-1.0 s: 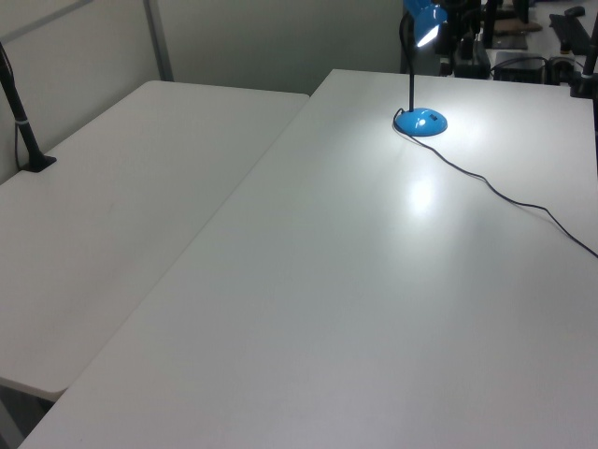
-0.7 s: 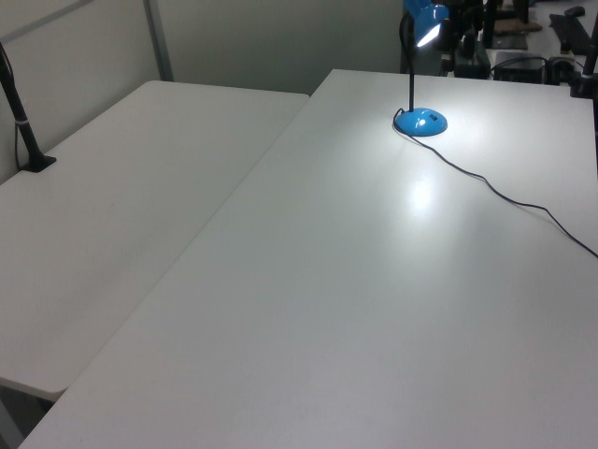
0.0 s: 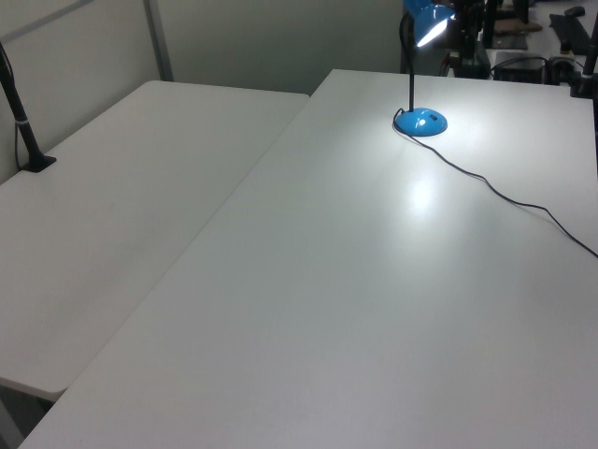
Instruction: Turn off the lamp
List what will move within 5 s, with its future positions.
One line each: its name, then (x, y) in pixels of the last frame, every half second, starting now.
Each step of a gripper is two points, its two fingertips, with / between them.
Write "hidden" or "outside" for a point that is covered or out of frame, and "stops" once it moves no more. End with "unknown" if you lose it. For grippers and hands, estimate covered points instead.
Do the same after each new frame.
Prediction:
blue desk lamp: (422, 68) (422, 68) (422, 68) (429, 65) (441, 63) stops
gripper: (469, 56)/(455, 68) (443, 83)/(442, 83) (439, 97)/(439, 97) (437, 107)/(437, 107) (439, 111)/(439, 111) (466, 111)/(466, 111) (479, 104)/(479, 104) (462, 96)/(462, 96) (456, 100)/(456, 100) (453, 103)/(453, 103) (453, 104)/(453, 104)

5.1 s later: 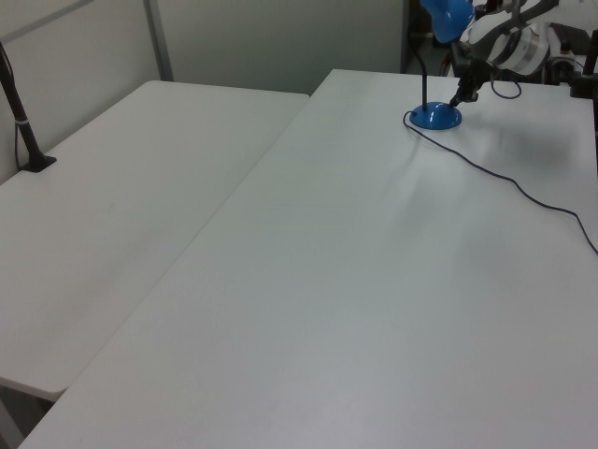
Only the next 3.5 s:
gripper: (454, 104)/(454, 104) (452, 106)/(452, 106) (423, 101)/(423, 101) (400, 104)/(400, 104) (407, 119)/(407, 119) (423, 127)/(422, 127) (445, 108)/(445, 109) (457, 74)/(444, 87)

